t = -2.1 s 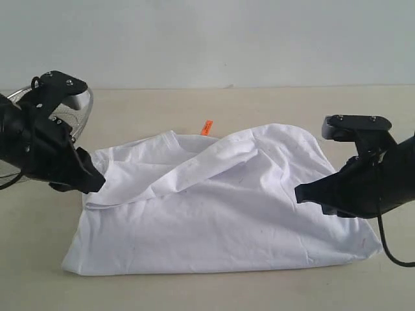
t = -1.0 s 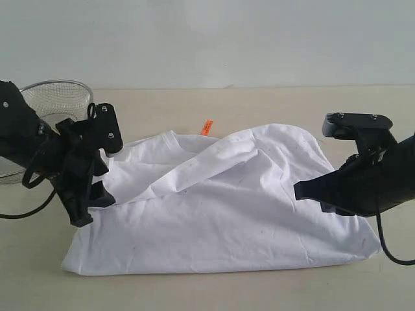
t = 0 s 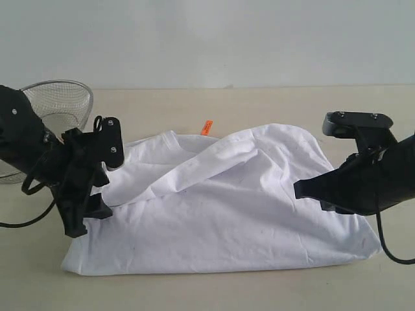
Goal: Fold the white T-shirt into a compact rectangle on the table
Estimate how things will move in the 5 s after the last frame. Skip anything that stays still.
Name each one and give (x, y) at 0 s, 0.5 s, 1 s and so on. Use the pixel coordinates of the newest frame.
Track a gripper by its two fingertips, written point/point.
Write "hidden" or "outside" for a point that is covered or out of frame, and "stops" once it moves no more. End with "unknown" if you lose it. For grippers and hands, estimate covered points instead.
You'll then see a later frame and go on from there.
robot's left gripper: (105, 184)/(108, 214) (106, 176)/(110, 203) (108, 191)/(108, 193) (120, 128)/(120, 130) (104, 119)/(105, 121) (108, 149)/(109, 150) (105, 248)/(106, 250) (89, 265)/(90, 266) (108, 214)/(109, 215) (114, 214)/(116, 216) (115, 214)/(116, 215)
robot's right gripper: (324, 206)/(324, 206) (324, 206)/(324, 206) (324, 205)/(324, 205) (323, 198)/(323, 198) (322, 190)/(323, 190) (322, 190)/(322, 190) (322, 196)/(322, 196) (312, 172)/(312, 172) (270, 138)/(270, 138) (255, 146)/(255, 146) (257, 152)/(257, 152)

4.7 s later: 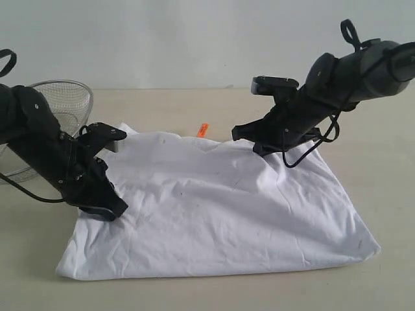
robot's left gripper: (114, 215)/(116, 216) (115, 214)/(116, 215) (115, 215)/(116, 216) (115, 216)/(116, 217) (115, 217)/(116, 218) (115, 218)/(116, 219) (115, 219)/(116, 220) (115, 220)/(116, 221) (121, 182)/(123, 183) (122, 218)/(124, 218) (119, 234)/(121, 235)
robot's right gripper: (255, 154)/(255, 154) (269, 148)/(269, 148) (289, 145)/(290, 145) (298, 125)/(298, 125) (255, 126)/(255, 126) (252, 149)/(252, 149) (264, 133)/(264, 133) (285, 105)/(285, 105) (331, 122)/(331, 122) (366, 208)/(402, 231) (354, 236)/(388, 260)

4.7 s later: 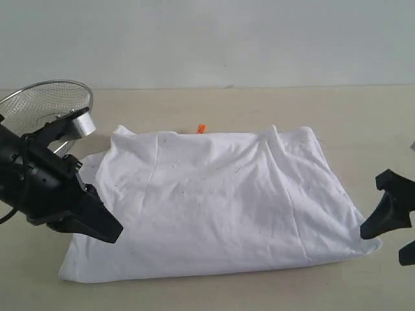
white T-shirt: (217, 206) (217, 206) (217, 206) (216, 206) (216, 206) (214, 205) (191, 205) (165, 203) (153, 206) (147, 208) (140, 213)
robot's left gripper: (118, 235)/(120, 235) (119, 234)/(121, 235) (119, 231)/(121, 232) (119, 229)/(121, 229) (118, 227)/(120, 227) (117, 224)/(119, 225) (112, 213)/(114, 213) (68, 173)/(70, 174) (54, 183)/(56, 185) (39, 186)/(42, 187) (29, 185)/(32, 187)
robot's right gripper: (361, 233)/(397, 257) (344, 238)/(375, 264) (343, 228)/(372, 254) (330, 219)/(353, 246) (344, 235)/(345, 236) (349, 216)/(350, 216) (264, 180)/(264, 180) (189, 169)/(190, 169) (116, 214)/(117, 214) (96, 219)/(97, 219) (71, 210)/(72, 210)

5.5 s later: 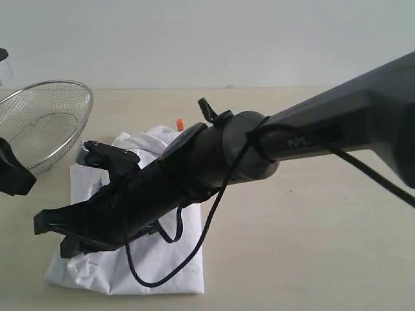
white T-shirt: (134, 218) (134, 218) (134, 218) (134, 218) (134, 218) (144, 218) (159, 219) stops
robot's left gripper: (29, 185)/(32, 187) (29, 185)/(32, 187) (29, 185)/(32, 186) (29, 185)/(32, 187) (31, 182)/(33, 183) (44, 176)/(47, 177) (62, 178)/(64, 179) (69, 156)/(71, 157) (70, 150)/(72, 150) stops
robot's right gripper: (60, 252)/(61, 252) (26, 256)/(71, 254) (13, 260)/(42, 258) (41, 220)/(63, 220) (159, 221)/(164, 220) (185, 243)/(185, 243) (217, 234)/(217, 234) (214, 145)/(223, 146) (180, 146)/(206, 160) (173, 150)/(193, 165) (179, 138)/(179, 138)

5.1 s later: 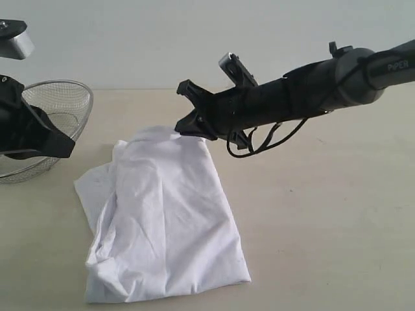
robot's left gripper: (70, 150)/(72, 150) (70, 150)/(72, 150) (70, 151)/(72, 152) (70, 151)/(72, 152) (93, 168)/(96, 169) (126, 130)/(128, 131) (172, 128)/(174, 129) (175, 132)/(176, 133) (166, 134)/(167, 135) (153, 120)/(154, 121) (148, 110)/(150, 111)
robot's right gripper: (176, 128)/(176, 128) (162, 118)/(162, 118) (157, 95)/(157, 95) (143, 92)/(163, 107) (175, 89)/(175, 90) (211, 175)/(211, 175) (199, 194)/(199, 193) (196, 213)/(197, 213) (197, 216)/(197, 216) stops

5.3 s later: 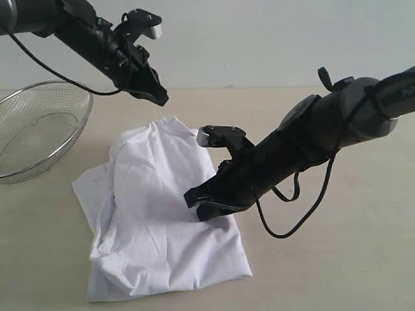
robot's left gripper: (163, 102)/(164, 103) (192, 140)/(193, 141) (192, 129)/(193, 130) (189, 119)/(190, 121) (165, 100)/(166, 101) (145, 176)/(147, 177) (122, 268)/(123, 269) (83, 306)/(85, 307) (75, 298)/(77, 300) (104, 225)/(106, 227) (112, 254)/(115, 256)
robot's right gripper: (197, 218)/(198, 217) (198, 217)/(198, 217) (197, 218)/(197, 218) (196, 220)/(196, 220) (197, 220)/(197, 220) (196, 220)/(196, 220) (188, 208)/(189, 208) (189, 209)/(189, 209) (188, 212)/(188, 212) stops

